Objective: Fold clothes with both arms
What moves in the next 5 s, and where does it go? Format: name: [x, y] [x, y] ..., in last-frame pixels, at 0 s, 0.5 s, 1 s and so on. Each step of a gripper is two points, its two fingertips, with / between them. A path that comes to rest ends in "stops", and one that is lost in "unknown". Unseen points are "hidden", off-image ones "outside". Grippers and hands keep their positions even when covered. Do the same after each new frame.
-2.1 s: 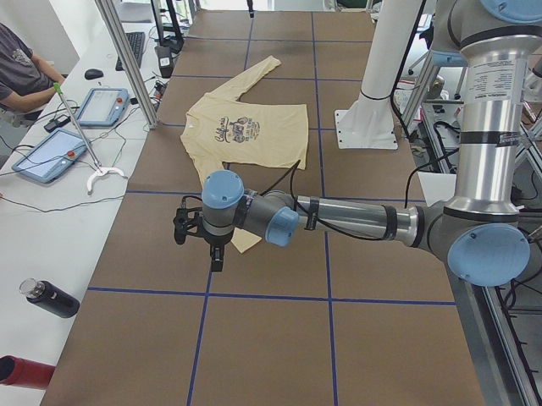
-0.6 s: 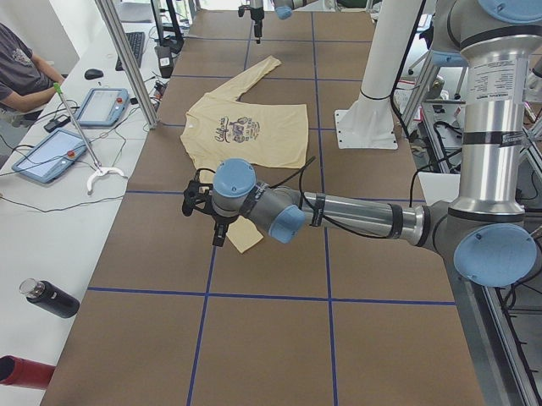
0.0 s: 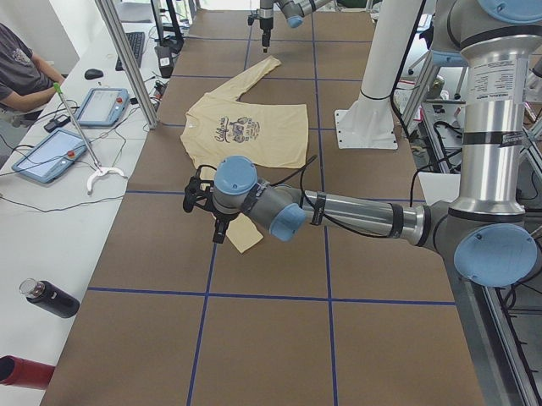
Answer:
robot's left gripper: [219, 234]/[226, 206] [219, 231]/[227, 204] [220, 231]/[228, 203] [220, 231]/[228, 203] [220, 225]/[228, 198] [220, 222]/[228, 194] [220, 223]/[228, 195] [221, 225]/[229, 197] [226, 230]/[235, 205] [219, 250]/[228, 228] [222, 253]/[229, 234]
robot's right gripper: [266, 54]/[269, 49] [269, 58]/[270, 53] [269, 59]/[271, 55] [270, 58]/[270, 58] [261, 58]/[261, 58] [232, 69]/[232, 69] [215, 102]/[215, 102] [212, 130]/[214, 127] [203, 117]/[212, 112] [224, 84]/[231, 81] [237, 59]/[242, 57]

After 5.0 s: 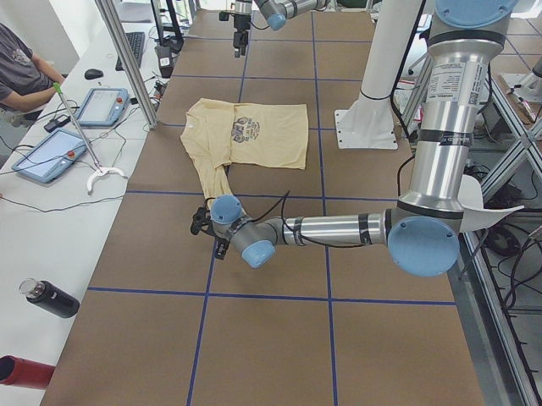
yellow long-sleeve shirt: [240, 145] [240, 145] [240, 145] [240, 145] [240, 145] [240, 145] [240, 143] [241, 138] [242, 134] stops
robot's left gripper: [222, 253]/[230, 234] [230, 253]/[235, 235] [235, 255]/[240, 240] [240, 257]/[244, 243] [242, 256]/[246, 244] [246, 245]/[246, 245] [249, 198]/[249, 198] [241, 121]/[241, 121] [243, 87]/[243, 86] [242, 85]/[239, 74] [248, 87]/[245, 68]
robot's right gripper: [237, 59]/[243, 57] [239, 58]/[244, 55] [239, 59]/[244, 56] [240, 60]/[245, 58] [240, 61]/[245, 58] [240, 61]/[245, 58] [240, 58]/[245, 55] [244, 49]/[247, 45] [245, 46]/[247, 41] [244, 47]/[248, 42] [261, 64]/[268, 61]

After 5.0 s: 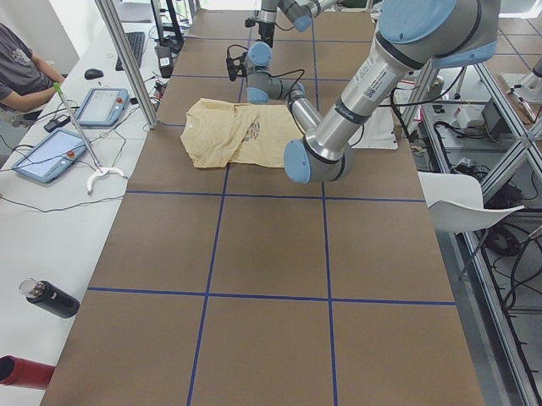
robot's left gripper: [248, 88]/[245, 69] [249, 100]/[247, 81] stops
robot's right gripper: [262, 65]/[269, 62] [293, 94]/[301, 90] [299, 103]/[308, 99] [300, 105]/[309, 101] [302, 106]/[308, 104] [305, 105]/[305, 105] [304, 105]/[304, 105] [303, 106]/[307, 104] [301, 106]/[309, 102] [302, 107]/[308, 104] [305, 106]/[305, 106]

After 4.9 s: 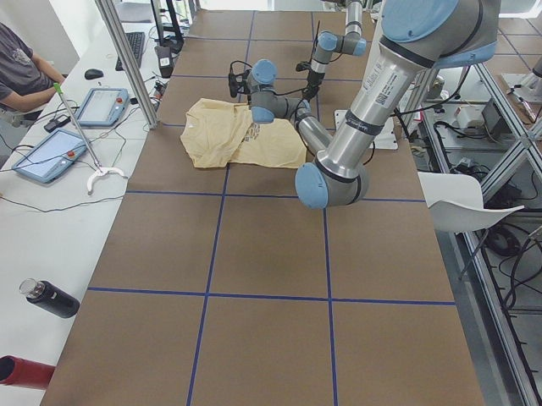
robot's left gripper: [248, 104]/[246, 85] [249, 109]/[246, 90] [272, 145]/[268, 129] [291, 165]/[287, 151] [299, 170]/[295, 156] [305, 170]/[302, 158] [306, 171]/[303, 161] [305, 171]/[303, 162] [304, 165]/[304, 165] [305, 158]/[305, 158] [310, 147]/[310, 147]
robot's right gripper: [304, 107]/[307, 105] [305, 104]/[305, 104] [304, 102]/[305, 102] [304, 102]/[304, 102] [305, 102]/[305, 102] [305, 102]/[305, 102] [305, 102]/[305, 102] [305, 102]/[305, 102] [305, 102]/[305, 102] [305, 102]/[305, 102] [305, 92]/[306, 92]

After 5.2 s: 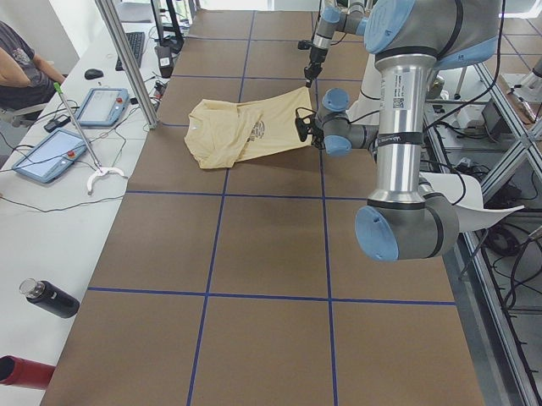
yellow long-sleeve shirt: [247, 129] [249, 128] [249, 128] [241, 131] [235, 133] stops
robot's left gripper: [313, 143]/[313, 143] [320, 128]/[320, 128] [301, 121]/[301, 121] [268, 125]/[268, 125] [239, 128]/[239, 128] [217, 144]/[217, 144] [208, 153]/[208, 153] [206, 158]/[206, 158] [206, 161]/[205, 161] [199, 164]/[198, 153] [198, 156]/[198, 143]
robot's right gripper: [307, 87]/[307, 87] [306, 73]/[307, 73] [284, 71]/[284, 71] [259, 69]/[259, 69] [235, 77]/[236, 77] [220, 91]/[220, 91] [214, 94]/[214, 94] [212, 95]/[212, 95] [210, 96]/[211, 95] [202, 93]/[210, 90] [212, 84]/[224, 81]

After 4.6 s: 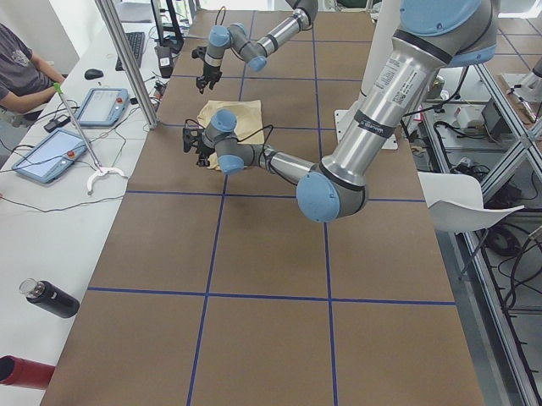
yellow long-sleeve shirt: [231, 134] [231, 134] [231, 134] [231, 134] [231, 134] [231, 134] [231, 134] [231, 134] [231, 134] [244, 128] [258, 122]
robot's left gripper: [198, 162]/[197, 152] [198, 155]/[198, 142] [200, 155]/[199, 141] [202, 155]/[202, 142] [204, 153]/[204, 140] [204, 152]/[204, 139] [204, 152]/[204, 138] [204, 152]/[204, 139] [204, 152]/[204, 139] [205, 151]/[206, 137] [211, 145]/[211, 131]
robot's right gripper: [202, 92]/[211, 88] [217, 83]/[229, 80] [241, 82]/[254, 81] [248, 90]/[262, 90] [249, 96]/[262, 96] [249, 98]/[262, 97] [252, 100]/[264, 99] [254, 101]/[261, 101] [258, 99]/[258, 99] [274, 85]/[274, 85] [302, 86]/[302, 86]

